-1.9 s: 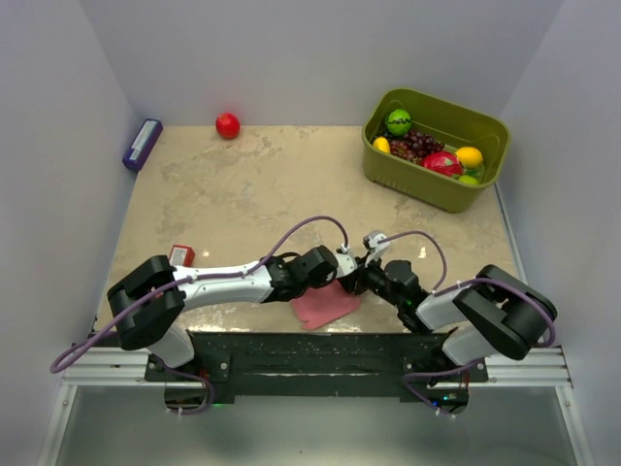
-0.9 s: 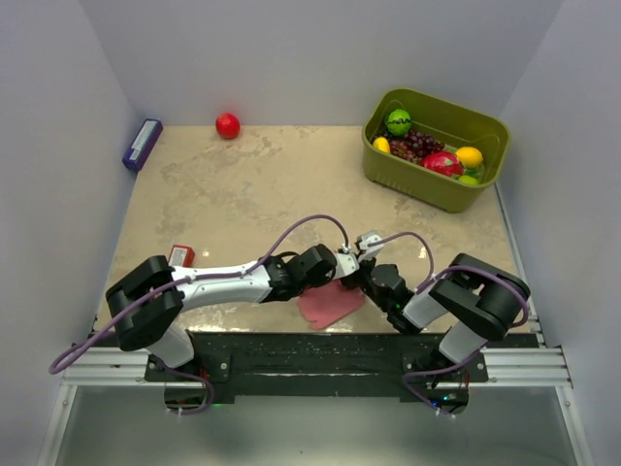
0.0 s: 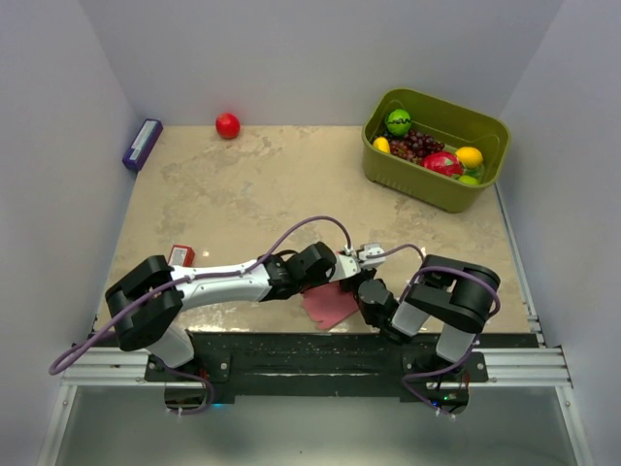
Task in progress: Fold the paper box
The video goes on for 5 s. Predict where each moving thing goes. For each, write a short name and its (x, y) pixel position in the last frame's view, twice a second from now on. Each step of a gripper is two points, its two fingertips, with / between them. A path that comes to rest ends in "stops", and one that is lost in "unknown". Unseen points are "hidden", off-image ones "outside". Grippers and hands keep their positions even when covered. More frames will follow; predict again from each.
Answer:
pink paper box: (330, 300) (331, 294) (332, 287) (330, 279) (331, 275) (332, 274) (334, 272) (315, 277) (315, 287) stops
robot's left gripper: (310, 270)/(312, 276) (313, 268)/(314, 273) (312, 264)/(315, 268) (310, 264)/(313, 267) (309, 265)/(313, 268) (291, 266)/(312, 286) (294, 236)/(315, 262) (284, 223)/(300, 252) (300, 247)/(304, 266) (302, 257)/(303, 260) (301, 258)/(301, 258)
robot's right gripper: (339, 259)/(341, 258) (340, 260)/(347, 258) (328, 266)/(352, 258) (345, 266)/(373, 265) (348, 274)/(373, 279) (356, 276)/(359, 276) (351, 258)/(351, 258) (326, 253)/(327, 253) (323, 261)/(323, 261) (323, 263)/(323, 263) (315, 265)/(331, 243)

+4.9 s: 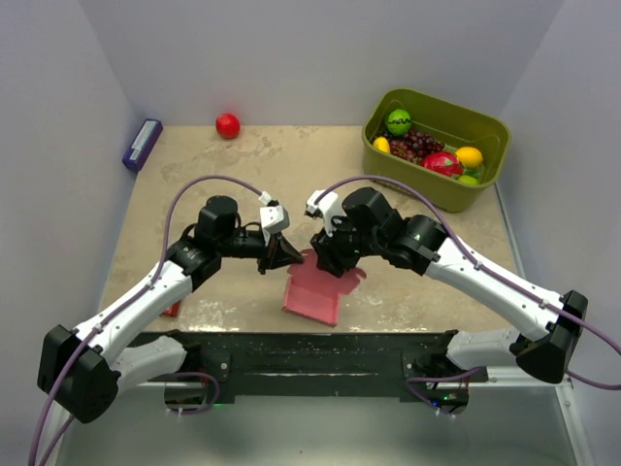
pink paper box: (318, 288) (314, 269) (314, 264) (314, 266) (315, 263) (315, 255) (320, 246) (322, 236) (320, 233) (318, 239) (318, 243)
robot's left gripper: (302, 259)/(302, 259) (295, 247)/(295, 247) (293, 242)/(293, 242) (294, 244)/(294, 244) (295, 244)/(295, 244) (294, 232)/(294, 232) (304, 232)/(304, 232) (306, 209)/(306, 209) (303, 216)/(303, 216) (303, 223)/(303, 223) (304, 226)/(304, 226)
robot's right gripper: (319, 264)/(328, 251) (350, 234)/(376, 222) (342, 253)/(358, 238) (341, 253)/(351, 243) (344, 250)/(345, 249) (344, 250)/(344, 250) (349, 245)/(349, 245) (346, 222)/(346, 222) (345, 222)/(345, 222) (343, 227)/(343, 227) (344, 229)/(344, 229)

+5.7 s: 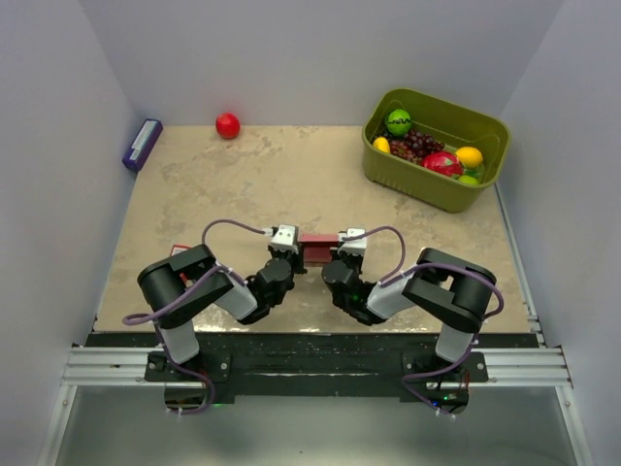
pink paper box: (318, 249) (328, 252) (335, 255) (337, 255) (336, 257) (335, 263) (335, 271) (337, 277) (338, 289) (337, 295) (337, 298)
robot's left gripper: (305, 242)/(305, 242) (308, 251)/(308, 251) (313, 252)/(313, 252) (313, 252)/(313, 252) (314, 254)/(314, 254) (312, 264)/(319, 267) (304, 269)/(326, 283) (300, 272)/(325, 286) (306, 285)/(328, 303) (303, 286)/(325, 304) (296, 273)/(319, 284)
robot's right gripper: (344, 242)/(344, 242) (341, 256)/(349, 256) (341, 272)/(367, 270) (351, 264)/(370, 263) (337, 245)/(352, 245) (330, 254)/(341, 254) (329, 257)/(340, 257) (331, 259)/(341, 260) (336, 269)/(345, 269) stops

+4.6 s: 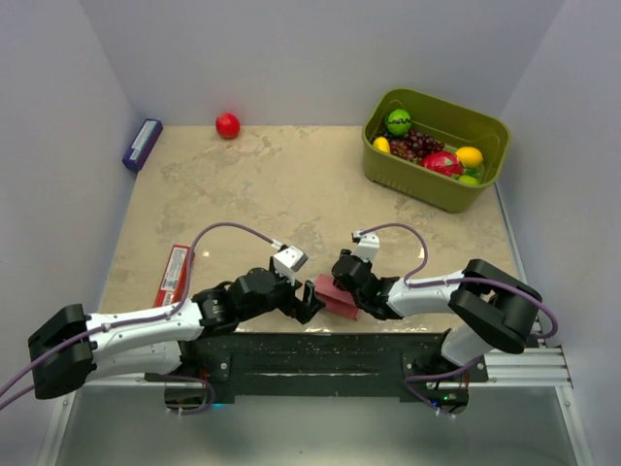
pink paper box: (337, 296) (337, 298) (338, 300) (340, 301) (339, 302) (338, 303) (338, 305) (334, 308) stops
robot's left gripper: (302, 284)/(324, 301) (296, 274)/(320, 285) (296, 289)/(315, 297) (298, 290)/(316, 297) (299, 290)/(316, 297) (299, 290)/(316, 297) (301, 289)/(318, 296) (300, 285)/(322, 294) (306, 289)/(320, 295) (315, 292)/(320, 294) (315, 292)/(320, 294)
robot's right gripper: (337, 268)/(345, 269) (336, 268)/(345, 269) (335, 268)/(346, 269) (341, 264)/(367, 267) (352, 293)/(370, 296) (357, 301)/(373, 306) (358, 309)/(370, 313) (358, 309)/(362, 311) (358, 309)/(362, 310) (360, 311)/(372, 315) (351, 315)/(362, 318)

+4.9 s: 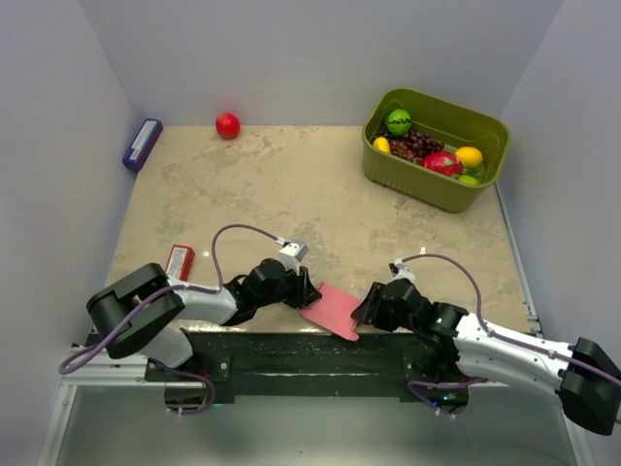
pink paper box: (332, 311) (328, 313) (329, 314) (332, 313) (330, 309) (318, 304) (306, 305) (305, 308) (313, 292) (322, 276) (316, 299)
robot's left gripper: (315, 292)/(321, 294) (298, 290)/(319, 298) (288, 306)/(307, 310) (304, 306)/(320, 309) (322, 304)/(327, 304) (308, 294)/(312, 293) (291, 297)/(295, 294) (287, 309)/(290, 304) (282, 307)/(288, 293) (253, 252)/(267, 252) (270, 250)/(279, 272)
robot's right gripper: (353, 315)/(364, 319) (352, 316)/(353, 316) (355, 317)/(355, 317) (359, 318)/(359, 318) (359, 313)/(366, 316) (330, 288)/(350, 279) (289, 331)/(306, 307) (289, 321)/(304, 302) (299, 312)/(303, 306) (317, 281)/(322, 275) (309, 307)/(311, 300)

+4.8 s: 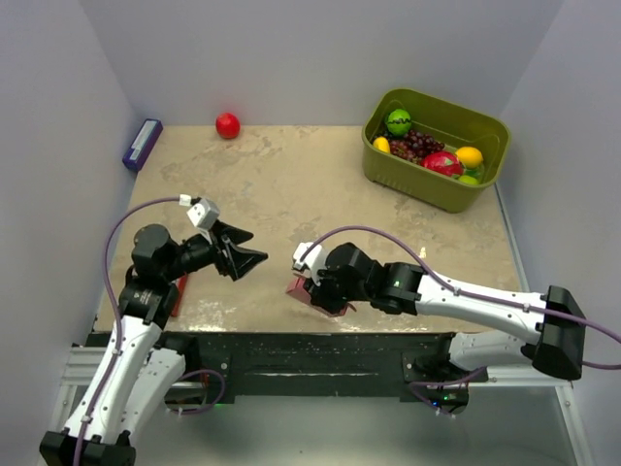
pink paper box: (318, 294) (314, 306) (313, 311) (314, 311) (312, 299) (316, 294) (322, 298) (321, 300) stops
robot's left gripper: (253, 236)/(267, 253) (283, 266)/(288, 286) (289, 276)/(292, 290) (293, 288)/(293, 288) (292, 276)/(292, 276) (295, 269)/(295, 269) (305, 277)/(305, 277) (290, 277)/(303, 290) (294, 270)/(304, 281) (297, 272)/(303, 279) (302, 278)/(302, 278)
robot's right gripper: (312, 300)/(316, 293) (307, 313)/(309, 306) (308, 315)/(310, 308) (309, 314)/(311, 307) (307, 298)/(310, 292) (307, 288)/(311, 283) (317, 295)/(323, 290) (321, 291)/(325, 285) (313, 300)/(317, 294) stops

